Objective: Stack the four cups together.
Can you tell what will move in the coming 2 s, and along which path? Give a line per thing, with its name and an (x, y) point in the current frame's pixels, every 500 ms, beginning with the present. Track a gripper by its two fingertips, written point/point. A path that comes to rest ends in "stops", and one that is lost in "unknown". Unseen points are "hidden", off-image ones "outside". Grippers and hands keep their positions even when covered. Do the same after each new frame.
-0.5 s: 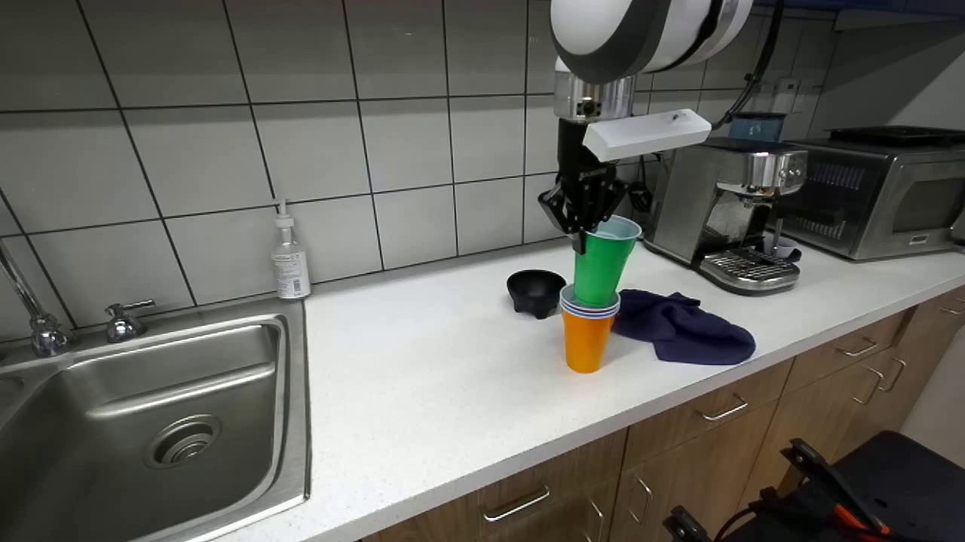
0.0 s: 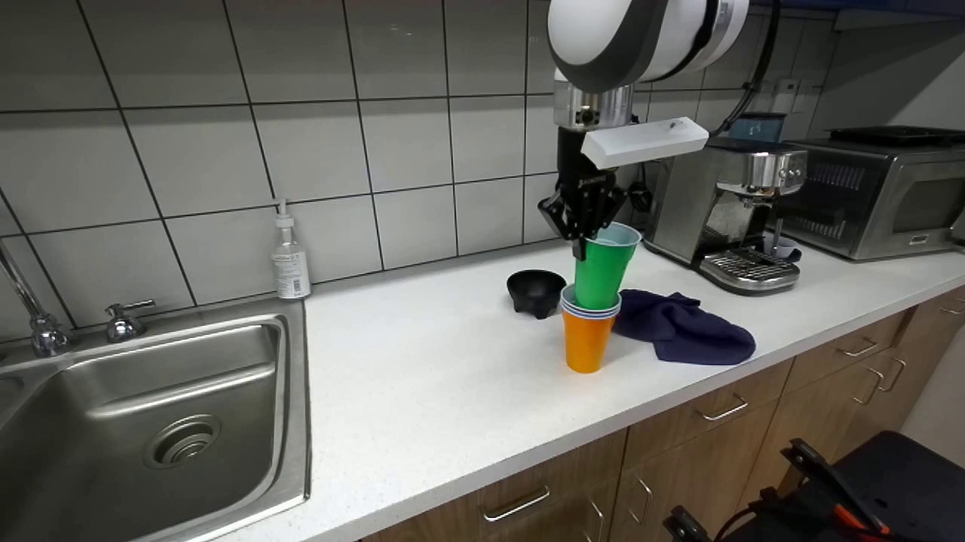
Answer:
green plastic cup: (603, 268) (593, 309) (588, 319) stops
gripper: (582, 257)/(580, 258) (587, 259)/(576, 263) (598, 247)/(559, 260) (596, 231)/(548, 245) (596, 220)/(550, 234)

